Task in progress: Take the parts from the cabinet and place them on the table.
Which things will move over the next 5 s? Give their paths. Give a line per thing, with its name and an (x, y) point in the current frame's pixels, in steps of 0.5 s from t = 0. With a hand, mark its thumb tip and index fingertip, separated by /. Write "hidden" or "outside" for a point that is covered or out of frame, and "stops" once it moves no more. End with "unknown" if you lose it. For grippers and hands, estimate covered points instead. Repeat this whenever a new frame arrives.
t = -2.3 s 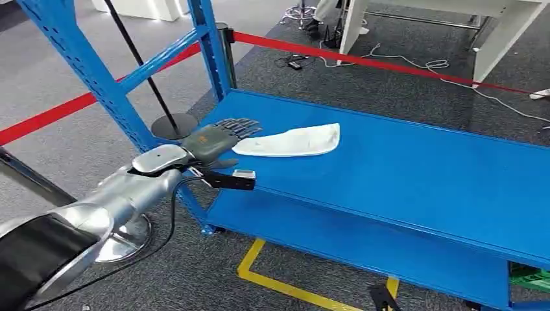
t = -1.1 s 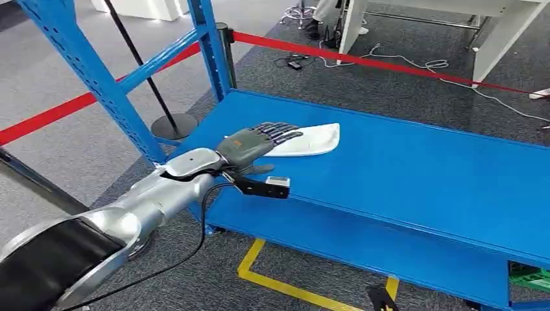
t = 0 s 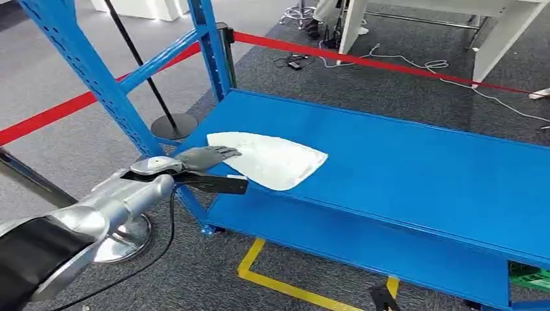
left robot hand: (220, 174)/(242, 154) (218, 174)/(239, 155) (217, 174)/(234, 160) (216, 173)/(235, 154) (215, 172)/(237, 148) (214, 171)/(238, 144) (215, 174)/(239, 147) (216, 177)/(240, 149) (218, 169)/(242, 137) (220, 156)/(243, 120) (219, 155)/(243, 120)

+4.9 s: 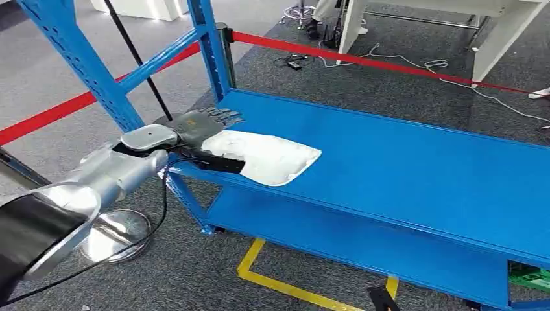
left robot hand: (220, 155)/(244, 120) (221, 167)/(249, 133) (223, 178)/(251, 146) (218, 176)/(244, 151) (215, 173)/(236, 154) (215, 174)/(229, 156) (215, 175)/(234, 154) (215, 176)/(239, 151) (217, 176)/(246, 149) (224, 176)/(254, 149) (228, 173)/(248, 156)

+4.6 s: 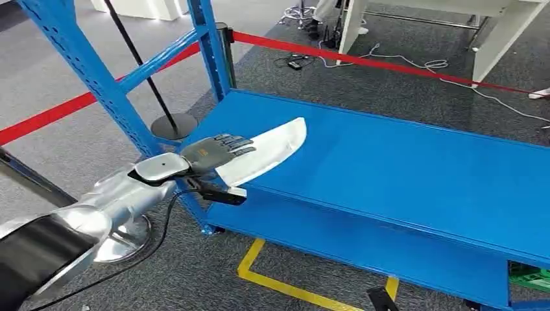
white curved plastic panel: (264, 152) (267, 147) (266, 145) (264, 144) (262, 143) (260, 142) (264, 121) (270, 97) (269, 86) (285, 74) (307, 84)
left robot hand: (226, 175)/(256, 149) (229, 172)/(245, 158) (231, 172)/(242, 162) (231, 172)/(241, 162) (230, 171)/(239, 161) (227, 170)/(237, 159) (241, 148)/(243, 136) (257, 123)/(250, 109) (261, 111)/(250, 97) (274, 106)/(261, 94) (285, 124)/(270, 109)

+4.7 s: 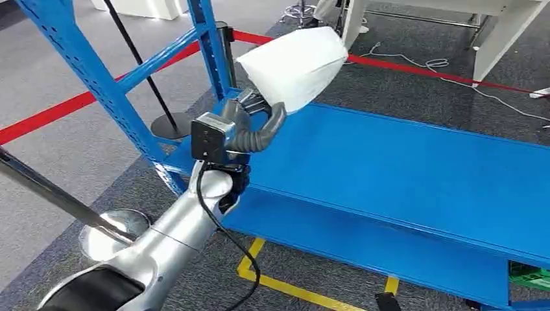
white curved plastic panel: (294, 69) (314, 91) (335, 113) (337, 131) (335, 148) (326, 156) (324, 155) (324, 154) (333, 156) (345, 165) (353, 167)
left robot hand: (280, 105)/(266, 93) (287, 134)/(271, 118) (294, 163)/(276, 143) (289, 185)/(269, 162) (281, 205)/(260, 180) (270, 214)/(247, 188) (267, 212)/(245, 188) (265, 213)/(244, 189) (269, 214)/(247, 189) (277, 219)/(255, 192) (284, 219)/(262, 192)

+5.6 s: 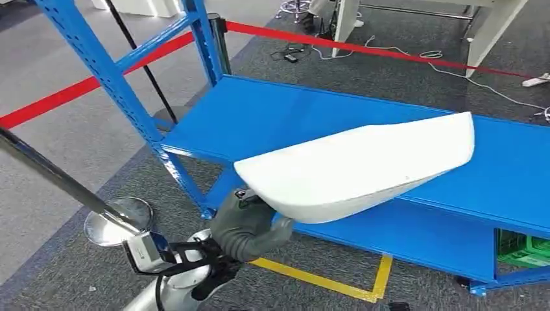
white curved plastic panel: (354, 169) (359, 171) (359, 172) (359, 169) (354, 169) (341, 160) (327, 157) (311, 147) (302, 148) (299, 145) (296, 146)
left robot hand: (286, 222)/(265, 193) (290, 221)/(269, 193) (291, 222)/(269, 194) (290, 220)/(268, 193) (284, 223)/(262, 195) (276, 220)/(252, 192) (267, 217)/(243, 189) (260, 209)/(238, 184) (257, 208)/(235, 184) stops

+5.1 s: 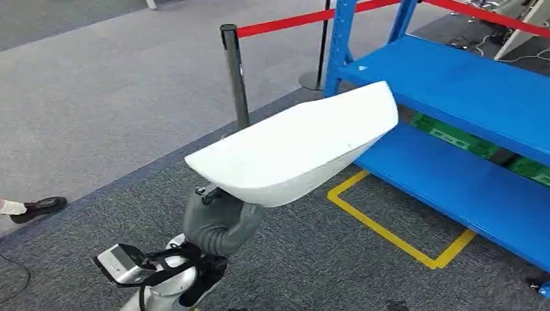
white curved plastic panel: (296, 147) (295, 143) (294, 143) (295, 140) (307, 141) (315, 141) (308, 138) (304, 140) stops
left robot hand: (254, 205)/(233, 183) (254, 205)/(233, 182) (254, 206)/(232, 182) (254, 204)/(231, 181) (260, 208)/(233, 182) (264, 211)/(235, 184) (262, 211)/(231, 183) (257, 213)/(227, 185) (256, 217)/(226, 188) stops
human hand on the left: outside outside outside outside outside (110, 61)/(117, 55) (166, 55)/(174, 49) (234, 48)/(241, 43) (284, 47)/(292, 43) (355, 50)/(364, 47) (422, 55)/(431, 52)

